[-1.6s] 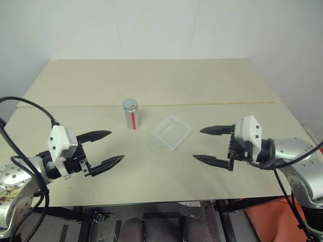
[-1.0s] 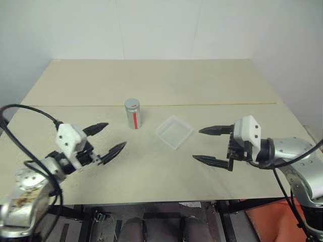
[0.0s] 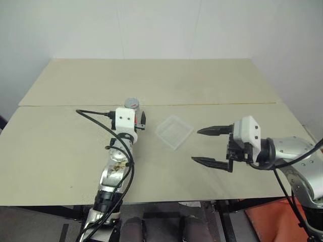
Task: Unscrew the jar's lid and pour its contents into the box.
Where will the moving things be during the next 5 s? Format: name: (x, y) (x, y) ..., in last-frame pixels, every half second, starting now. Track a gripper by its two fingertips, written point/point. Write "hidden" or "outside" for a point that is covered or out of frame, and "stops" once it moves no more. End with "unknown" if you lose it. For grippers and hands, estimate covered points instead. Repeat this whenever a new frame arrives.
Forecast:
silver jar with red stripe: (133, 115) (133, 115) (133, 115) (132, 114) (128, 110) (125, 125) (129, 138) (131, 141) stops
grey lid with red mark: (132, 104) (132, 104) (131, 104) (130, 102) (126, 98) (123, 113) (126, 127) (128, 131) stops
left gripper: (119, 110)/(143, 110) (121, 110)/(144, 108) (123, 109)/(143, 107) (125, 110)/(140, 109) (120, 106)/(135, 107) (117, 119)/(130, 125) (123, 129)/(135, 138) (125, 128)/(139, 139) (127, 127)/(143, 141) (130, 129)/(144, 141) (132, 129)/(143, 138)
right gripper: (197, 132)/(191, 157) (197, 132)/(191, 158) (197, 133)/(191, 159) (196, 133)/(191, 159) (194, 132)/(188, 159) (191, 131)/(184, 158) (190, 131)/(184, 158) (190, 131)/(184, 159) (189, 131)/(184, 159) (189, 131)/(184, 159) (184, 127)/(177, 154)

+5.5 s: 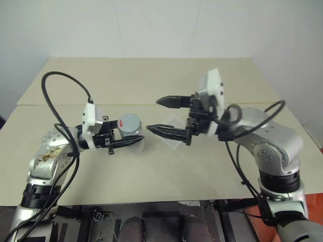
silver jar with red stripe: (132, 135) (143, 134) (143, 135) (143, 145) (140, 147) (137, 136) (139, 135) (136, 135) (133, 135) (140, 133) (143, 133)
grey lid with red mark: (129, 124) (140, 121) (140, 123) (140, 133) (138, 136) (135, 124) (137, 122) (133, 123) (130, 123) (137, 120) (140, 121)
left gripper: (139, 124)/(144, 137) (149, 123)/(153, 137) (150, 124)/(153, 138) (152, 135)/(154, 151) (150, 137)/(151, 153) (144, 125)/(148, 138) (145, 124)/(149, 136) (142, 124)/(146, 137) (139, 124)/(145, 137) (145, 122)/(151, 134) (150, 123)/(154, 136)
right gripper: (156, 102)/(146, 127) (141, 107)/(130, 130) (135, 111)/(127, 129) (131, 124)/(131, 144) (131, 122)/(135, 148) (133, 103)/(126, 128) (132, 105)/(120, 125) (145, 104)/(132, 123) (158, 102)/(147, 121) (145, 105)/(135, 126) (138, 106)/(127, 127)

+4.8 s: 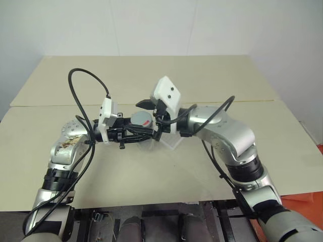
silver jar with red stripe: (144, 133) (141, 133) (139, 133) (142, 132) (144, 133) (140, 135) (136, 136) (137, 136) (140, 135) stops
grey lid with red mark: (141, 120) (138, 121) (136, 121) (139, 120) (141, 121) (137, 123) (133, 125) (134, 125) (138, 123) stops
left gripper: (151, 123)/(155, 136) (148, 123)/(152, 136) (146, 123)/(150, 136) (149, 122)/(153, 135) (151, 123)/(155, 136) (148, 124)/(151, 138) (143, 127)/(146, 140) (144, 126)/(147, 140) (148, 124)/(151, 138) stops
right gripper: (135, 105)/(125, 126) (142, 107)/(131, 130) (154, 109)/(144, 131) (141, 104)/(131, 130) (135, 105)/(123, 127) (140, 108)/(128, 131) (158, 105)/(146, 126) (153, 108)/(142, 131) (138, 107)/(127, 131) (135, 111)/(125, 134) (134, 112)/(125, 132)

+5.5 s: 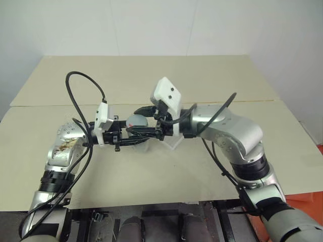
silver jar with red stripe: (139, 136) (139, 128) (142, 115) (145, 101) (170, 81) (177, 92) (145, 84) (137, 103) (134, 119) stops
grey lid with red mark: (137, 124) (156, 126) (179, 132) (202, 139) (207, 140) (207, 140) (206, 139) stops
left gripper: (146, 125)/(149, 139) (145, 117)/(151, 131) (145, 104)/(153, 118) (146, 90)/(156, 104) (180, 85)/(185, 83) (185, 97)/(191, 96) (145, 83)/(154, 73) (133, 97)/(145, 94) (129, 109)/(143, 111) (122, 116)/(141, 124) (116, 128)/(133, 142)
right gripper: (133, 113)/(126, 130) (155, 114)/(145, 126) (182, 116)/(170, 130) (209, 119)/(195, 133) (200, 111)/(188, 128) (199, 110)/(187, 128) (199, 113)/(187, 131) (199, 114)/(186, 132) (197, 114)/(186, 133) (196, 116)/(184, 134) (197, 118)/(185, 136)

